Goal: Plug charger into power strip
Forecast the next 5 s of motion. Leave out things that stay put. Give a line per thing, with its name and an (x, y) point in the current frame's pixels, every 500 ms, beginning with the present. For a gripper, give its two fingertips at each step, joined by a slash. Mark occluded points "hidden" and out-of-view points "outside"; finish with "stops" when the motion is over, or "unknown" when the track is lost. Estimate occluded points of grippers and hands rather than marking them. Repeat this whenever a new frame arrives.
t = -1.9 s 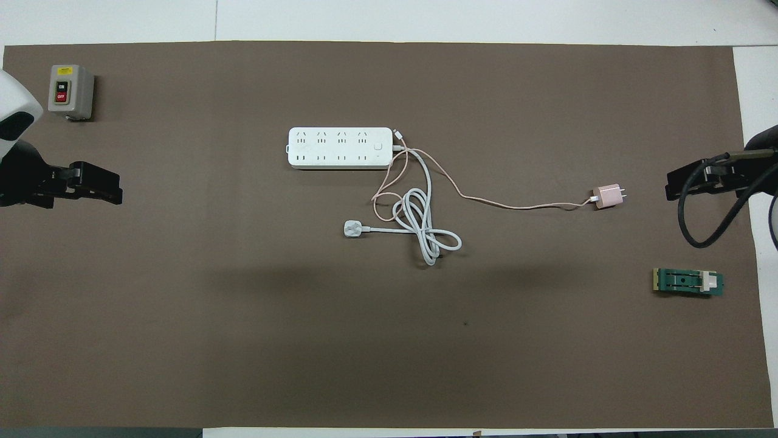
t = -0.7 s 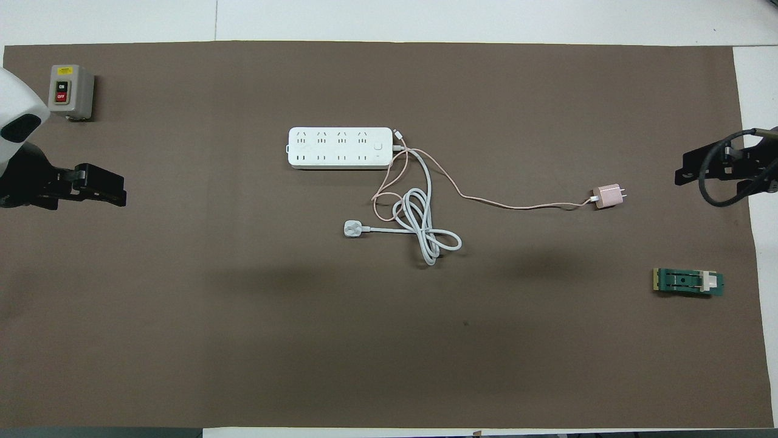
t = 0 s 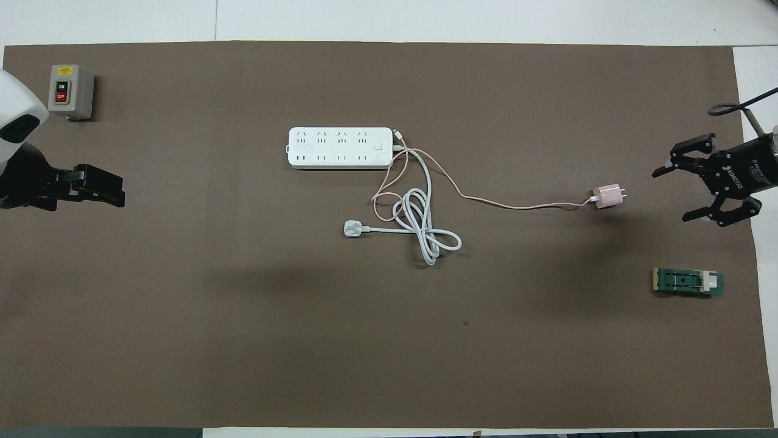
pink charger: (608, 196) (608, 196) (608, 196) (608, 196) (608, 197) (585, 169) (512, 138) (415, 139) (365, 141) (357, 142) (352, 144)
robot's left gripper: (118, 199)/(54, 204) (117, 199)/(53, 204) (117, 189)/(54, 195) (153, 157)/(121, 181) (215, 136)/(200, 158) (259, 148)/(246, 157) (274, 131)/(271, 141) (292, 130)/(292, 137) (325, 134)/(321, 141) (335, 128)/(329, 136) (337, 116)/(330, 126)
robot's right gripper: (686, 215)/(657, 175) (643, 216)/(628, 174) (614, 223)/(603, 183) (610, 219)/(602, 184) (607, 209)/(602, 188) (584, 182)/(579, 160) (514, 152)/(509, 127) (411, 152)/(408, 126) (365, 155)/(365, 129) (357, 156)/(357, 130) (352, 159)/(352, 133)

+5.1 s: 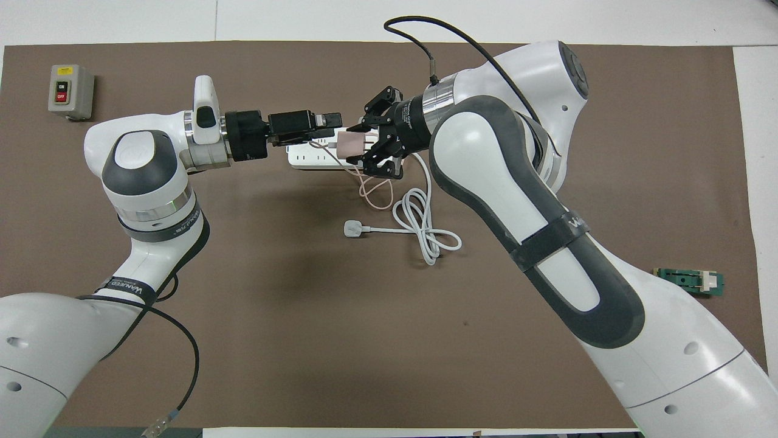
pink charger: (351, 145) (350, 145) (349, 145) (349, 145) (349, 145) (349, 144) (349, 143) (349, 141) (348, 137) (331, 125) (282, 120)
robot's left gripper: (339, 118)/(333, 127) (349, 134)/(345, 141) (334, 140)/(332, 149) (332, 137)/(334, 153) (339, 141)/(340, 156) (341, 141)/(342, 154) (345, 142)/(345, 150) (345, 143)/(345, 148) (345, 139)/(345, 145) (331, 125)/(331, 131) (277, 122)/(281, 127)
robot's right gripper: (351, 159)/(351, 133) (350, 160)/(351, 134) (350, 160)/(350, 134) (350, 160)/(350, 134) (350, 160)/(350, 134) (349, 160)/(350, 134) (348, 158)/(349, 132) (348, 157)/(349, 131) (348, 154)/(348, 127) (348, 163)/(350, 117) (350, 164)/(352, 114)

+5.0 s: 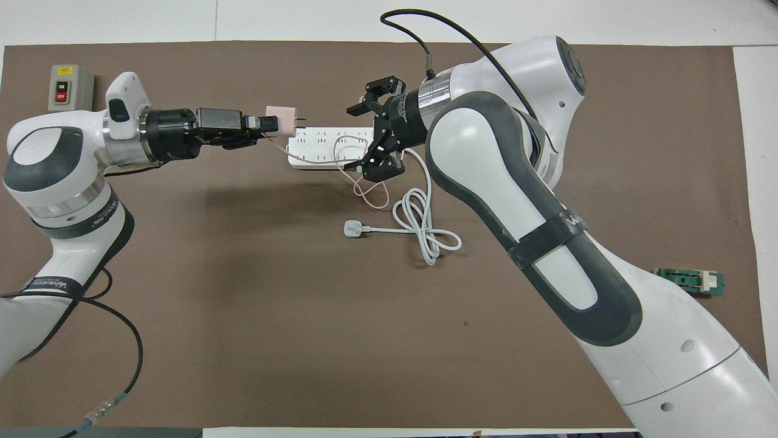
pink charger: (281, 120) (218, 135) (230, 148) (268, 142) (270, 127) (283, 132) (287, 140) (288, 145) (293, 148) (297, 152) (298, 153)
robot's left gripper: (274, 122)/(278, 127) (208, 138)/(211, 142) (224, 152)/(220, 149) (266, 152)/(260, 141) (265, 130)/(262, 114) (281, 138)/(280, 122) (283, 144)/(283, 129) (283, 149)/(283, 134) (292, 154)/(292, 139) (294, 160)/(293, 145) (294, 160)/(294, 146)
robot's right gripper: (350, 164)/(352, 114) (396, 142)/(399, 92) (474, 127)/(475, 75) (553, 139)/(540, 82) (611, 150)/(574, 106) (678, 136)/(622, 118) (716, 142)/(651, 136) (739, 167)/(670, 170) (747, 198)/(676, 203) (766, 195)/(693, 198) (764, 196)/(692, 199)

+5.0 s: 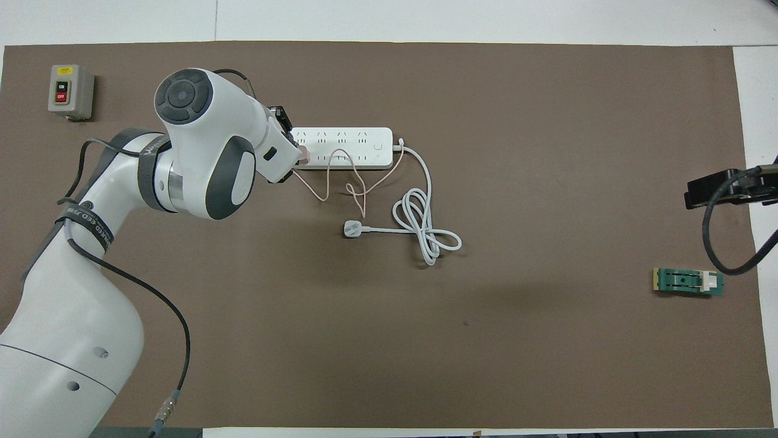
robot's left gripper: (294, 160)/(294, 146) (294, 161)/(294, 146) (294, 160)/(293, 146) (294, 161)/(294, 146) (294, 161)/(294, 146) (295, 161)/(295, 147) (295, 162)/(295, 147) (294, 161)/(295, 147) (297, 165)/(297, 150) (298, 175)/(299, 151) (301, 186)/(300, 146)
robot's right gripper: (763, 196)/(692, 199) (762, 216)/(691, 219) (764, 216)/(693, 219) (763, 217)/(692, 221) (764, 217)/(693, 220) (760, 216)/(689, 220) stops

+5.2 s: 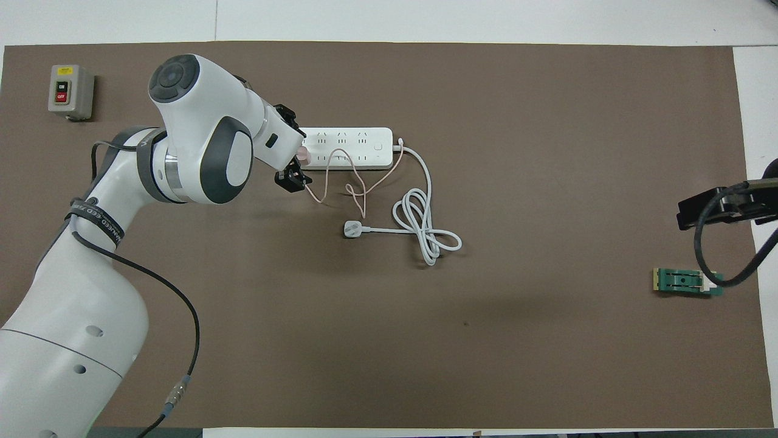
robot's left gripper: (306, 180)/(302, 138) (298, 160)/(285, 114) (237, 172)/(208, 129) (166, 180)/(114, 156) (101, 177)/(39, 175) (74, 186)/(9, 187) (83, 204)/(17, 207) (98, 205)/(33, 212) (95, 203)/(31, 205) (99, 202)/(34, 203) (111, 202)/(48, 202)

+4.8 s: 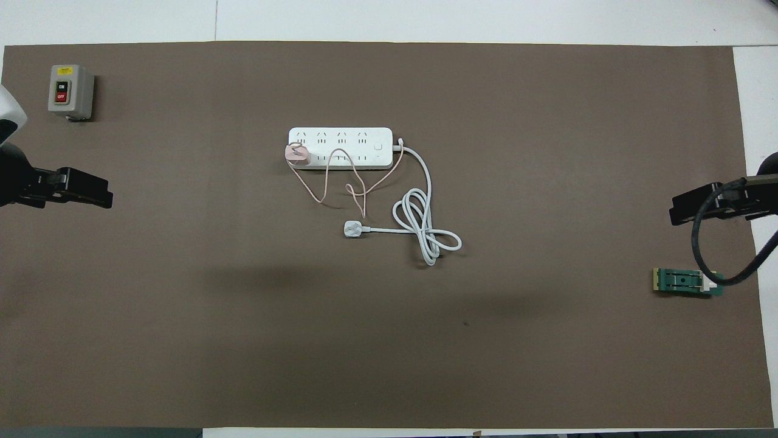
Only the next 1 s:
robot's left gripper: (104, 200)/(41, 200) (130, 203)/(67, 200) (130, 203)/(67, 200)

